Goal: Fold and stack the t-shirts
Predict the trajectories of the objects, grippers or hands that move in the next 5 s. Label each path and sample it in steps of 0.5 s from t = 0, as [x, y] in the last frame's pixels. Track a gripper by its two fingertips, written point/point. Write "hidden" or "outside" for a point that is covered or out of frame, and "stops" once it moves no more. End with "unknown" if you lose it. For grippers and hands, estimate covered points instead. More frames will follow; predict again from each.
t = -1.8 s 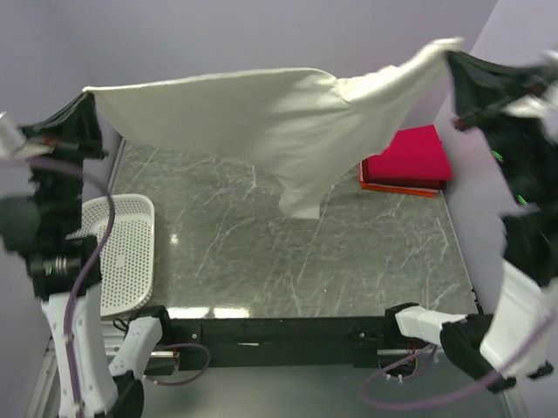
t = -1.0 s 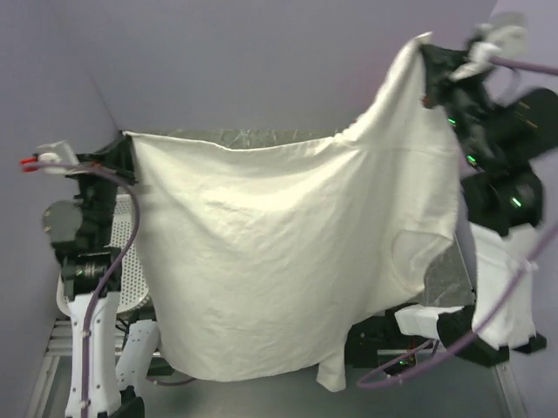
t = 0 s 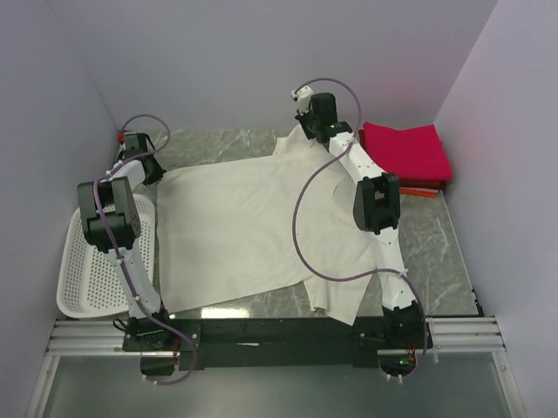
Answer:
white t-shirt: [265, 228] [263, 229] [263, 228] [268, 207] [292, 134] [289, 207] [278, 239] [269, 239] [267, 235] [264, 231] [263, 228]
robot's left gripper: [160, 178]/[160, 178] [162, 177]/[162, 177] [159, 170]/[159, 170] [154, 132]/[154, 132] [124, 110]/[124, 110] [135, 122]/[135, 122] [172, 183]/[172, 183] [167, 179]/[167, 179] [161, 161]/[161, 161] [153, 163]/[153, 163] [156, 172]/[156, 172]
robot's right gripper: [306, 127]/[306, 127] [307, 106]/[307, 106] [296, 147]/[296, 147] [321, 90]/[321, 90] outside [466, 50]/[466, 50] [295, 147]/[295, 147] [300, 143]/[300, 143] [303, 128]/[303, 128] [304, 121]/[304, 121] [313, 116]/[313, 116]

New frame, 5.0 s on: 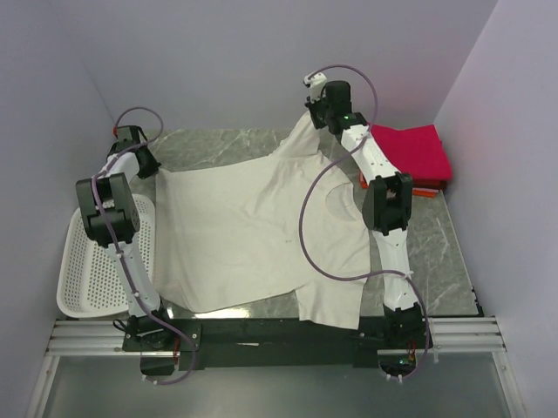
robot's left gripper: [156, 172]/[156, 172] [155, 165]/[155, 165] [159, 163]/[159, 163] [157, 160]/[157, 160] [158, 168]/[158, 168] [154, 172]/[154, 172] [150, 177]/[150, 177] [150, 182]/[150, 182] [150, 183]/[150, 183] [135, 177]/[143, 172] [128, 166]/[140, 159]
robot's right gripper: [313, 116]/[313, 116] [322, 110]/[322, 110] [313, 118]/[313, 118] [320, 127]/[320, 127] [325, 146]/[325, 146] [333, 150]/[333, 150] [332, 162]/[332, 162] [332, 166]/[332, 166] [333, 173]/[333, 173] [333, 176]/[333, 176] [330, 189]/[330, 189]

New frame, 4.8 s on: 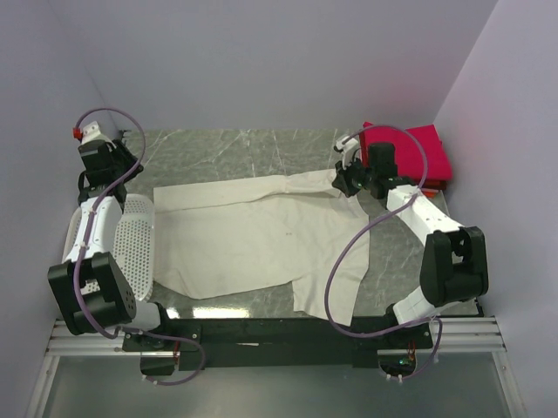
robot's left gripper: [127, 166]/[138, 159] [138, 166]/[156, 157] [159, 188]/[180, 184] [159, 187]/[180, 184] [159, 187]/[180, 184] [159, 187]/[180, 184] [168, 186]/[188, 183] [262, 144]/[277, 148] [284, 173]/[296, 178] [290, 176]/[295, 179] [292, 178]/[294, 179]
robot's right gripper: [333, 184]/[333, 184] [332, 230]/[337, 219] [305, 188]/[313, 178] [302, 189]/[311, 181] [301, 191]/[305, 188] [305, 197]/[305, 197] [283, 231]/[286, 226] [342, 188]/[346, 184] [338, 176]/[343, 175] [338, 173]/[343, 172] [341, 171]/[345, 171]

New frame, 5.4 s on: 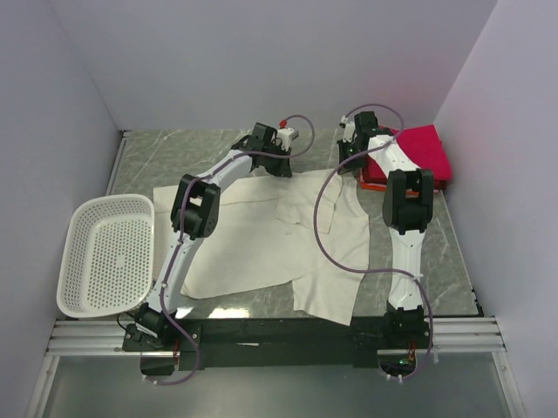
white t-shirt: [264, 237] [261, 226] [252, 206] [250, 204] [250, 204] [250, 204] [250, 204] [250, 204] [257, 201] [265, 199] [265, 199]
robot's left gripper: [291, 176]/[291, 176] [279, 167]/[279, 167] [242, 149]/[243, 149] [222, 125]/[236, 122] [188, 156]/[206, 155] [185, 190]/[203, 189] [185, 192]/[203, 191] [185, 191]/[203, 191] [186, 192]/[204, 191] [208, 203]/[224, 204] [215, 255]/[226, 253]
robot's right gripper: [339, 173]/[339, 173] [339, 168]/[346, 167] [331, 180]/[338, 172] [323, 219]/[324, 208] [297, 242]/[295, 230] [304, 201]/[305, 192] [329, 179]/[338, 173] [330, 182]/[331, 182] [349, 176]/[349, 176] [343, 177]/[355, 171] [327, 210]/[328, 194]

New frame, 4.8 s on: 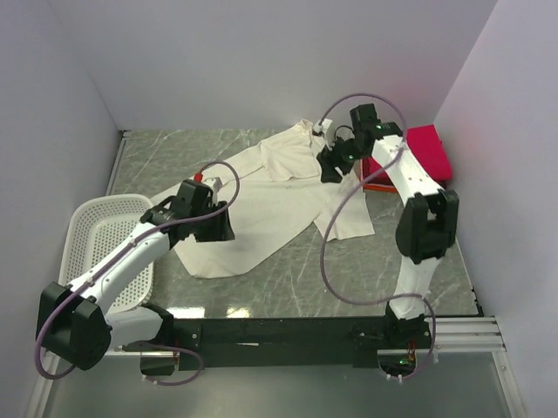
robot's left gripper: [221, 238]/[234, 237] [209, 261]/[218, 260] [207, 258]/[216, 257] [212, 259]/[212, 259] [212, 247]/[212, 247] [205, 260]/[212, 258] [210, 259]/[210, 259] [214, 255]/[214, 255] [213, 255]/[213, 255] [202, 244]/[202, 244] [188, 235]/[188, 235]
robot's right gripper: [323, 182]/[330, 169] [327, 225]/[326, 210] [326, 226]/[324, 211] [329, 225]/[327, 209] [357, 237]/[354, 220] [361, 237]/[358, 219] [360, 236]/[357, 219] [370, 239]/[367, 222] [368, 231]/[368, 229] [360, 200]/[360, 200] [340, 168]/[340, 168]

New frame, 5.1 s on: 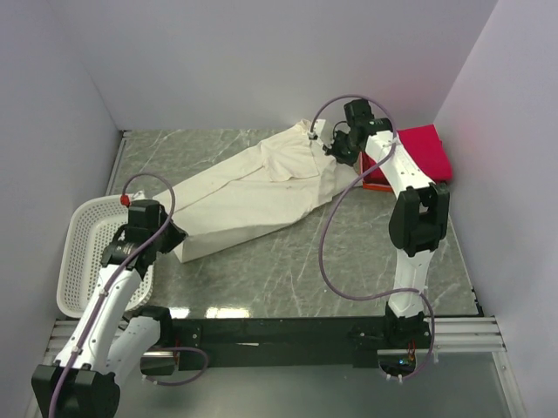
robot's left gripper: [186, 233]/[186, 233] [180, 240]/[180, 240] [168, 241]/[168, 241] [165, 244]/[165, 244] [164, 247]/[164, 247] [164, 246]/[164, 246] [160, 253]/[168, 237] [184, 228]/[196, 214] [231, 234]/[240, 229] [236, 233]/[244, 230] [237, 232]/[244, 228]
robot's right gripper: [340, 162]/[340, 162] [333, 145]/[333, 145] [324, 136]/[324, 136] [314, 135]/[314, 135] [310, 130]/[310, 130] [306, 135]/[306, 135] [300, 137]/[307, 123] [316, 148]/[327, 132] [341, 165]/[348, 153] [340, 171]/[346, 160] [339, 171]/[343, 163]

